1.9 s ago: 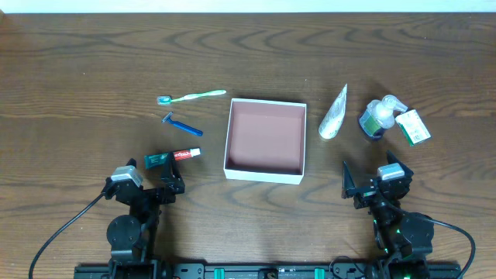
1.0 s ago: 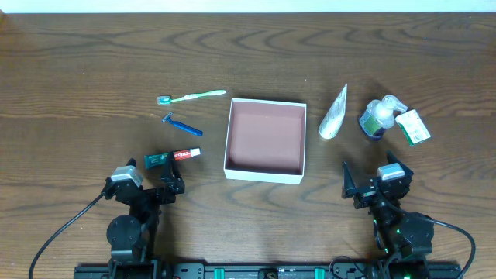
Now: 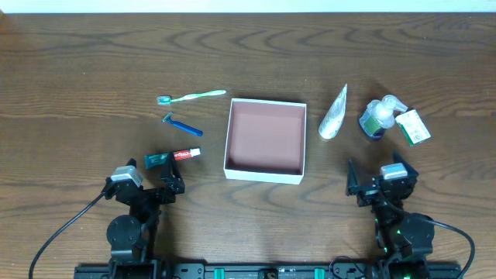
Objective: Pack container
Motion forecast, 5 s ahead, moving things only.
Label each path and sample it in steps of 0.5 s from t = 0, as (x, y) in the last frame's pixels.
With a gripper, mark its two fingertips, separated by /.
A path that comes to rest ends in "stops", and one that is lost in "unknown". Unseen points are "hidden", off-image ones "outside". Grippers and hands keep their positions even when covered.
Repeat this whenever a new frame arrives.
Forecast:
white squeeze tube: (334, 115) (334, 115) (334, 115) (334, 115) (334, 115) (334, 115) (334, 115) (334, 115) (338, 116) (347, 109) (339, 93)
robot's right gripper: (350, 160)/(392, 152) (344, 166)/(386, 152) (352, 149)/(399, 130) (340, 155)/(383, 131) (334, 127)/(372, 113) (334, 95)/(370, 91) (328, 95)/(354, 97) (336, 97)/(350, 98) (344, 101)/(344, 101) (353, 102)/(353, 102) (362, 82)/(362, 82)

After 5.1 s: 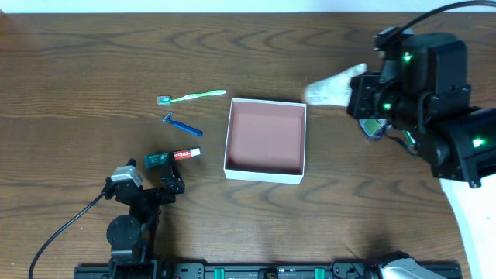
white squeeze tube: (337, 89) (283, 102) (272, 101) (262, 101) (253, 100) (245, 102) stops
robot's right gripper: (352, 81)/(352, 81) (292, 93)/(292, 93) (262, 93)/(262, 93) (258, 90)/(258, 90) (258, 86)/(258, 86) (246, 82)/(250, 82) (226, 85)/(248, 83) (245, 120)/(271, 116) (259, 142)/(283, 138) (270, 160)/(292, 157) (281, 155)/(304, 153)

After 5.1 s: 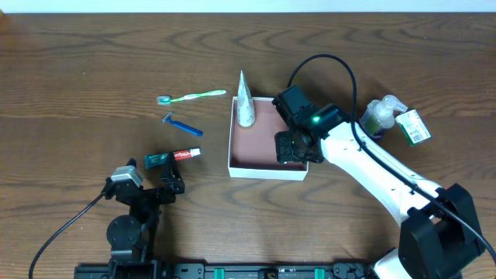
clear pump bottle with blue soap: (380, 117) (380, 117) (380, 117) (380, 117) (380, 117) (379, 118) (377, 119) (375, 121) (368, 121) (345, 114) (301, 113)
robot's right gripper: (281, 154)/(304, 152) (279, 124)/(305, 121) (359, 98)/(390, 102) (399, 91)/(432, 100) (384, 90)/(415, 97) (375, 97)/(401, 99) (376, 107)/(394, 108) (379, 108)/(389, 108) (377, 110)/(386, 110) (366, 86)/(375, 85) (294, 86)/(301, 82)

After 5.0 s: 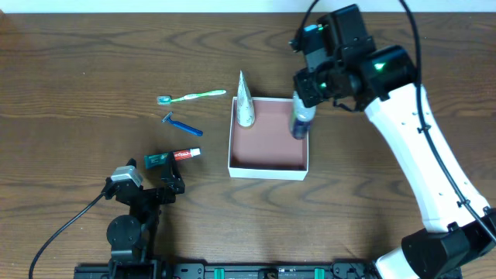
clear pump bottle with blue soap: (303, 113) (281, 113) (265, 116) (263, 123) (267, 131) (267, 131) (267, 131) (267, 131) (268, 124) (269, 119) (269, 119)
robot's right gripper: (297, 86)/(304, 83) (268, 92)/(275, 89) (256, 91)/(262, 88) (251, 91)/(265, 83) (257, 91)/(272, 83) (273, 119)/(284, 114) (264, 149)/(273, 145) (267, 139)/(277, 134) (267, 120)/(277, 116) (267, 113)/(278, 107) (264, 112)/(275, 107)

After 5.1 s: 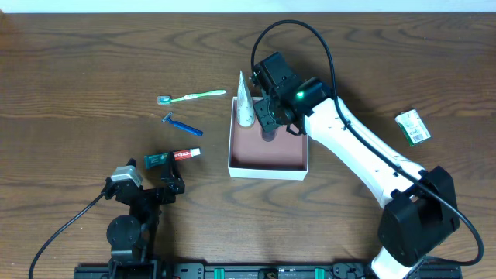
robot's right gripper: (264, 114)/(277, 108) (269, 117)/(285, 110) (292, 113)/(292, 113) (292, 117)/(292, 117) (287, 116)/(287, 116) (282, 112)/(282, 112) (276, 108)/(276, 108) (275, 107)/(281, 108) (318, 96)/(337, 99) (387, 108)/(415, 119) (410, 127)/(434, 150)

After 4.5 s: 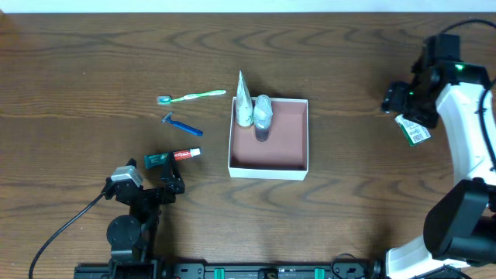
small green and white carton: (413, 128) (413, 128) (413, 128) (413, 126) (414, 124) (413, 122) (412, 121) (411, 119) (410, 118) stops
robot's right gripper: (384, 107)/(412, 118) (409, 126)/(434, 149) (411, 113)/(433, 142) (406, 116)/(427, 145) (403, 112)/(424, 140) (401, 103)/(422, 129) (397, 103)/(418, 128) (390, 115)/(418, 133) (397, 94)/(431, 100) (393, 86)/(428, 87) (384, 103)/(417, 106)

